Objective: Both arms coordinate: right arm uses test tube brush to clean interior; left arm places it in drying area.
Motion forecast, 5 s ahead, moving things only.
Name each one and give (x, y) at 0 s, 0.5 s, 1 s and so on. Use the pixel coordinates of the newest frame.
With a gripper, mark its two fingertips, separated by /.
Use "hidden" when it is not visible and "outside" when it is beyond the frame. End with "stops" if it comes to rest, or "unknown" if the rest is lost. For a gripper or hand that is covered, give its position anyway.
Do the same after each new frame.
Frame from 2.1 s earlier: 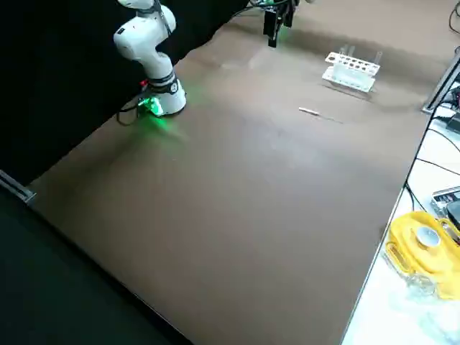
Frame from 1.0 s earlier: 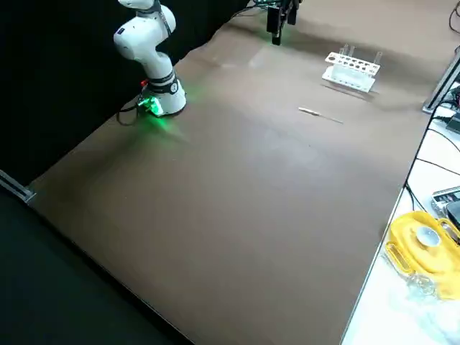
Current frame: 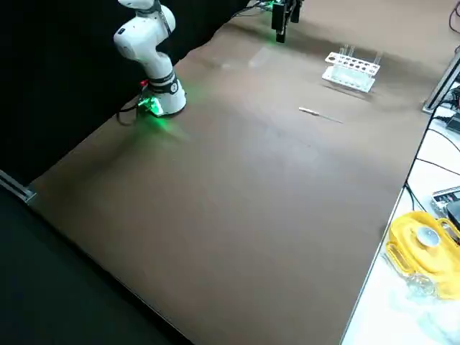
white test tube brush: (321, 115) (321, 115) (321, 115) (321, 115) (321, 115) (321, 115) (321, 115) (321, 115) (321, 116) (322, 111) (326, 97)
robot's right gripper: (282, 41)/(294, 23) (285, 38)/(296, 20) (322, 58)/(326, 41) (331, 93)/(335, 78) (340, 109)/(343, 94) (336, 120)/(339, 107) (331, 120)/(333, 110) (328, 120)/(330, 112) (329, 118)/(330, 116) (328, 116)/(328, 116) (330, 98)/(330, 98)

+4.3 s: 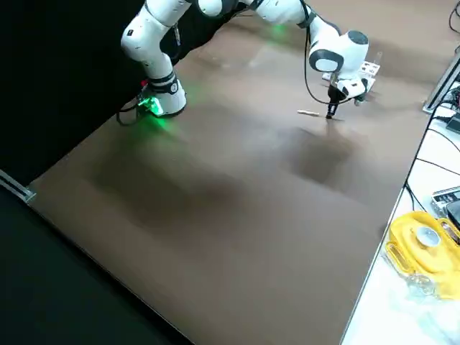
white test tube brush: (321, 116) (325, 102) (329, 87) (334, 73) (346, 56) (359, 39) (371, 28) (379, 29) (381, 31) (383, 34) (383, 37)
robot's right gripper: (329, 117)/(329, 117) (328, 105)/(328, 104) (334, 86)/(334, 86) (342, 67)/(342, 67) (352, 48)/(351, 47) (366, 21)/(366, 21) (382, 3)/(382, 3) (388, 4)/(387, 4) (392, 6)/(391, 6) (390, 11)/(390, 11) (390, 13)/(389, 13)

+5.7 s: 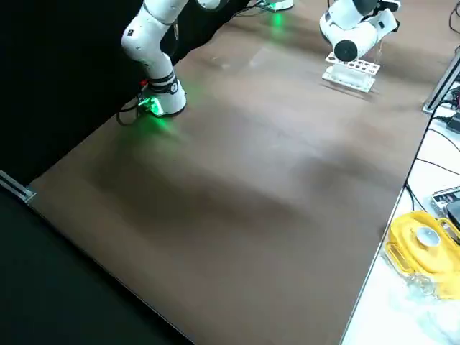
white test tube brush: (382, 40) (382, 41) (383, 41) (385, 40) (385, 40) (385, 41) (384, 42) (384, 43) (382, 46) (379, 52) (376, 58)
robot's right gripper: (389, 16)/(388, 16) (389, 16)/(388, 16) (390, 17)/(390, 17) (393, 15)/(392, 15) (395, 15)/(395, 15) (394, 16)/(393, 15) (392, 17)/(391, 17) (391, 18)/(390, 18) (390, 19)/(389, 19) (386, 27)/(385, 27) (382, 33)/(382, 33)

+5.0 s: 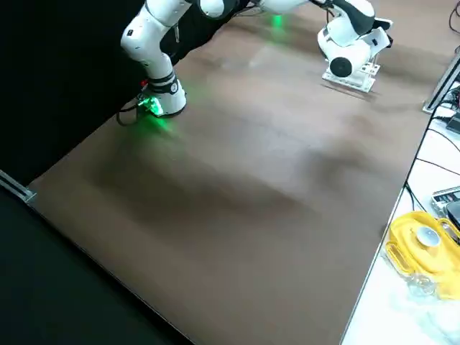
white test tube brush: (376, 58) (375, 61) (374, 65) (378, 54) (382, 44) (375, 53) (361, 76) (348, 93) (336, 106) (323, 112) (328, 107)
robot's left gripper: outside outside outside outside outside outside outside outside outside/(401, 4) (378, 21)/(394, 32) (373, 42)/(392, 49)
robot's right gripper: (382, 33)/(382, 33) (382, 37)/(381, 37) (380, 39)/(380, 39) (387, 28)/(387, 28) (392, 8)/(392, 8) (396, 3)/(396, 3) (387, 38)/(386, 38) (353, 80)/(352, 80) (344, 100)/(343, 99) (335, 110)/(335, 110) (339, 110)/(339, 110)

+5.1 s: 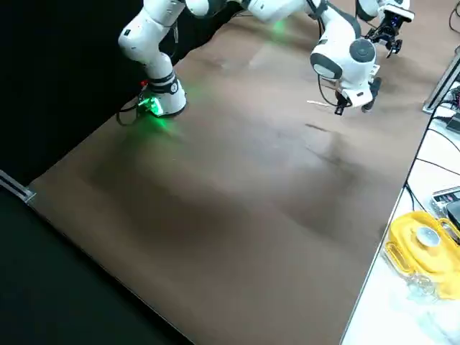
robot's left gripper: (370, 45)/(389, 53) (367, 51)/(387, 58) (361, 59)/(379, 65) (363, 60)/(378, 65) (365, 62)/(377, 65) (365, 62)/(376, 65) (367, 63)/(375, 65) stops
robot's right gripper: (340, 110)/(340, 109) (333, 114)/(334, 114) (332, 118)/(336, 112) (335, 116)/(346, 98) (331, 86)/(340, 66) (315, 52)/(325, 34) (299, 37)/(310, 20) (289, 40)/(302, 23) stops

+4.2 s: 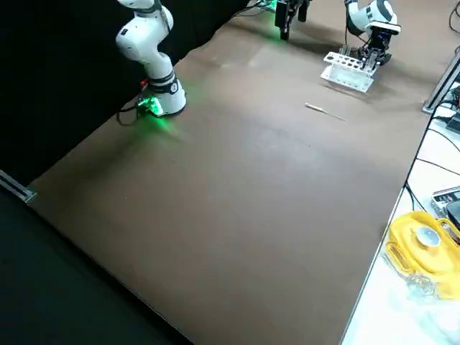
clear glass test tube: (371, 67) (371, 67) (370, 67) (372, 65) (377, 58) (388, 43) (389, 35) (385, 28) (377, 20) (372, 14) (369, 11)
robot's left gripper: (366, 63)/(375, 65) (367, 63)/(374, 65) (369, 64)/(374, 65) (370, 63)/(375, 65) (375, 57)/(381, 58) (387, 41)/(393, 41) (392, 30)/(398, 31) (389, 21)/(393, 25) (382, 13)/(384, 17) (377, 14)/(376, 18) (373, 14)/(369, 17)

